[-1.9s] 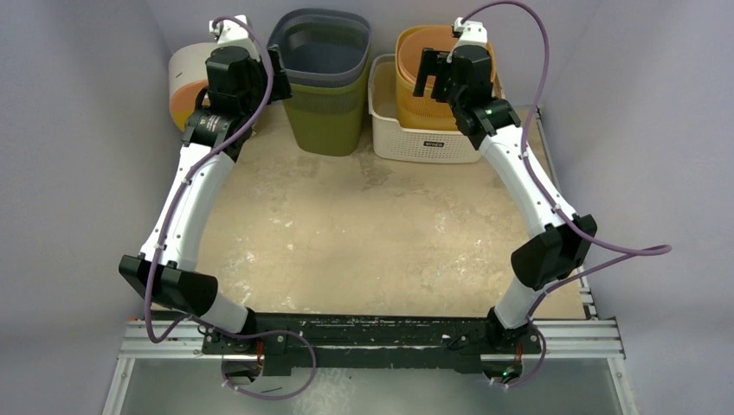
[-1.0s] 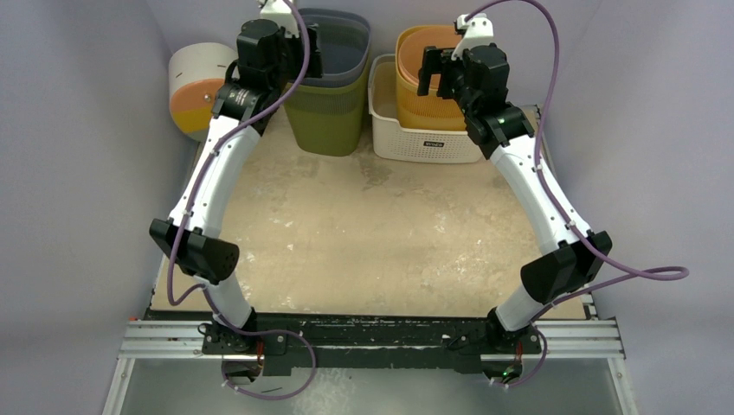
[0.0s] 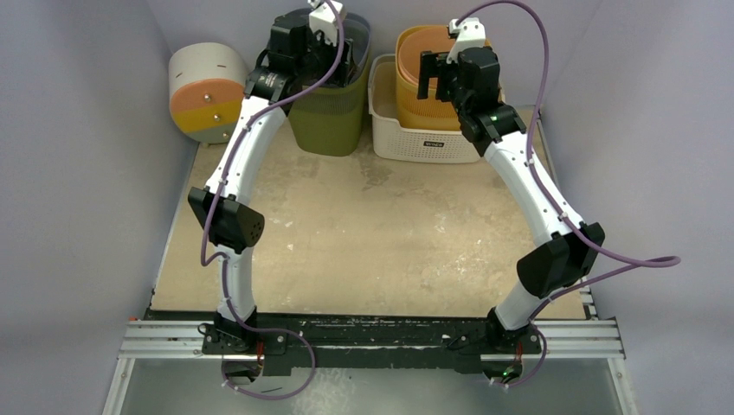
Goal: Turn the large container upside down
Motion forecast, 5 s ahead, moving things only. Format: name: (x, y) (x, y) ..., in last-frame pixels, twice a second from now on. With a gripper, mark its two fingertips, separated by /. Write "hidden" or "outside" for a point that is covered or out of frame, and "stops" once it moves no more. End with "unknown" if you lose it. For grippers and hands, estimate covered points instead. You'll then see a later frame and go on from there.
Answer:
grey slatted bin: (322, 73) (321, 72) (300, 77) (291, 94) (299, 107) (301, 110) (294, 113) (283, 117) (292, 123) (292, 117) (282, 106)
olive green bin: (323, 91) (323, 90) (303, 93) (297, 111) (305, 124) (306, 127) (299, 131) (290, 135) (302, 142) (306, 141) (305, 134)
robot's left gripper: (336, 60)/(357, 69) (335, 67)/(353, 76) (350, 75)/(352, 76) (341, 79)/(342, 80) (351, 96)/(355, 99) (358, 105)/(369, 113) (350, 105)/(354, 107) (345, 110)/(347, 111) (345, 100)/(347, 101) (344, 92)/(347, 93) (352, 85)/(354, 86)
robot's right gripper: (423, 76)/(462, 72) (425, 83)/(463, 79) (426, 91)/(463, 87) (428, 90)/(465, 87) (430, 93)/(467, 90) (434, 102)/(471, 98) (434, 104)/(471, 100) stops

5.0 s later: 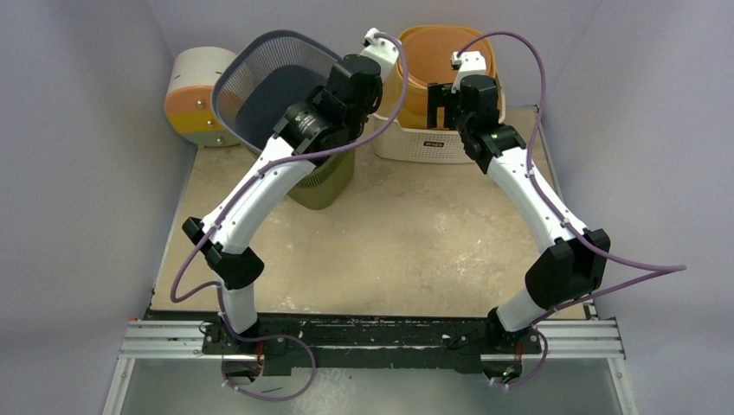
grey slatted bin: (283, 107) (261, 84) (256, 91) (295, 124) (346, 149) (385, 172) (394, 190) (400, 184) stops
robot's left gripper: (351, 87)/(353, 88) (340, 39)/(343, 40) (346, 52)/(349, 53) (397, 107)/(401, 109) (457, 159)/(460, 161) (452, 165)/(454, 167) (444, 186)/(445, 188) (451, 179)/(467, 196) (400, 112)/(425, 125) (270, 94)/(294, 88) (258, 130)/(279, 115)
robot's right gripper: (434, 109)/(470, 105) (434, 110)/(471, 106) (446, 81)/(486, 83) (491, 52)/(532, 63) (513, 35)/(553, 49) (513, 33)/(554, 46) (502, 58)/(541, 68) (510, 67)/(549, 78) (510, 68)/(549, 79) (504, 72)/(543, 82) (495, 80)/(532, 89)

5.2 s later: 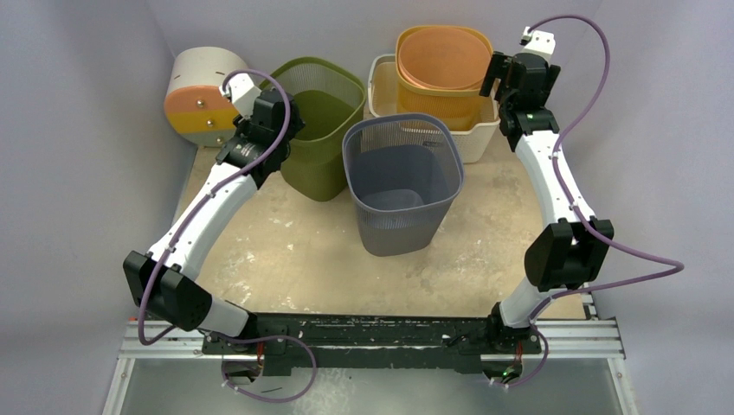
grey slatted bin: (401, 183) (401, 183) (401, 183) (401, 183) (401, 183) (401, 183) (401, 183) (400, 182) (390, 180) (366, 178) (380, 178)
olive green bin: (311, 127) (319, 104) (316, 89) stops
robot's left gripper: (270, 130)/(289, 115) (279, 115)/(294, 100) (267, 95)/(285, 79) (253, 84)/(278, 72) (402, 110)/(422, 124) (456, 162)/(472, 183) (451, 164)/(468, 181) (451, 173)/(466, 185) (439, 190)/(445, 195) (420, 181)/(422, 182) (410, 137)/(412, 137)
robot's right gripper: (495, 80)/(532, 89) (498, 72)/(535, 81) (494, 79)/(531, 87) (493, 76)/(530, 84) (489, 74)/(524, 83) (487, 81)/(522, 91) (490, 81)/(525, 92) (495, 82)/(531, 93) (503, 82)/(539, 94) (517, 85)/(553, 97) (538, 70)/(576, 85)

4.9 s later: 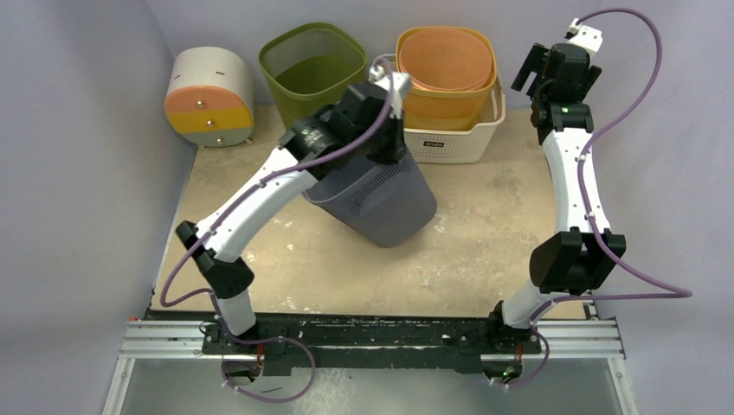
grey slatted bin: (368, 182) (419, 166) (450, 143) (449, 176) (464, 187) (475, 187) (455, 164) (439, 164) (428, 171) (416, 180) (398, 186)
robot's left gripper: (406, 152)/(408, 153) (410, 125)/(411, 124) (399, 108)/(398, 107) (393, 135)/(392, 134) (389, 152)/(388, 150) (424, 153)/(423, 152) (392, 150)/(391, 148) (379, 162)/(375, 154) (372, 179)/(369, 170) (361, 193)/(359, 182) (342, 202)/(346, 194)
robot's right gripper: (529, 77)/(566, 91) (547, 66)/(585, 83) (549, 68)/(588, 84) (555, 63)/(596, 78) (557, 60)/(597, 76) (557, 60)/(598, 75) (553, 62)/(594, 76) (546, 67)/(586, 81) (542, 71)/(581, 85) stops

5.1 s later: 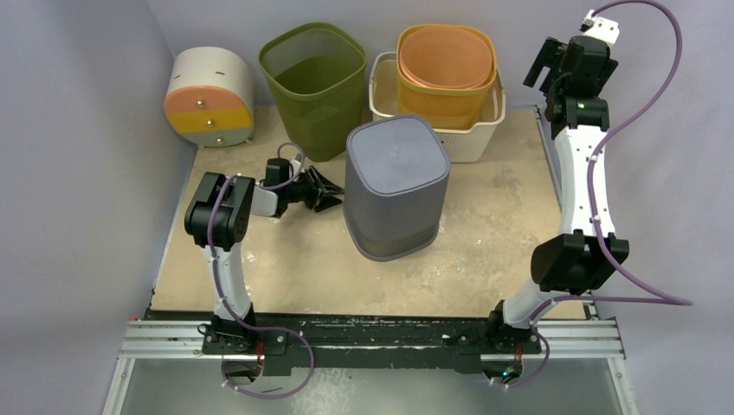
grey slatted bin: (396, 187) (397, 187) (407, 183) (483, 179) (512, 181) (513, 181) (513, 181) (531, 183) (567, 187) stops
robot's left gripper: (339, 201)/(344, 193) (314, 220)/(324, 214) (340, 211)/(352, 208) (396, 192)/(407, 191) (444, 200)/(455, 201) (406, 170)/(422, 172) (322, 119)/(344, 119) (310, 116)/(334, 116) (310, 114)/(334, 113) (313, 89)/(340, 91) (337, 80)/(361, 91)
robot's right gripper: (541, 72)/(580, 86) (537, 78)/(575, 91) (538, 76)/(576, 90) (539, 76)/(578, 90) (535, 71)/(574, 85) (451, 86)/(490, 87) (419, 151)/(453, 148) (435, 176)/(471, 175) (483, 178)/(519, 184) (476, 150)/(512, 155) (471, 104)/(508, 109)

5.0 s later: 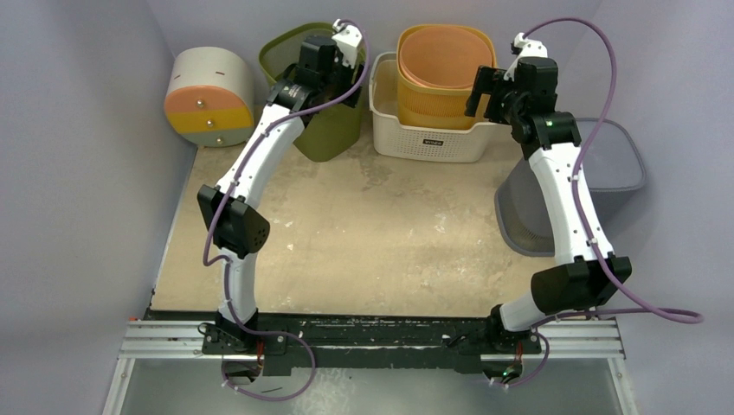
olive green bin: (315, 91) (315, 91) (306, 94) (305, 115) (362, 145) (379, 154) (377, 154) (374, 153) (364, 150) (353, 152) (405, 185)
robot's left gripper: (336, 80)/(359, 91) (325, 84)/(347, 94) (334, 96)/(336, 97) (342, 107)/(344, 108) (411, 150)/(412, 150) (406, 169)/(424, 176) (406, 136)/(430, 144) (419, 131)/(444, 137) (422, 127)/(424, 128) (404, 131)/(406, 131) (405, 132)/(406, 131)
robot's right gripper: (470, 101)/(507, 107) (469, 106)/(506, 112) (467, 117)/(504, 122) (470, 116)/(506, 122) (470, 116)/(507, 122) (471, 122)/(508, 127) (473, 117)/(510, 123) (485, 100)/(522, 108) (484, 101)/(522, 108) (486, 110)/(523, 118) (487, 110)/(524, 118)

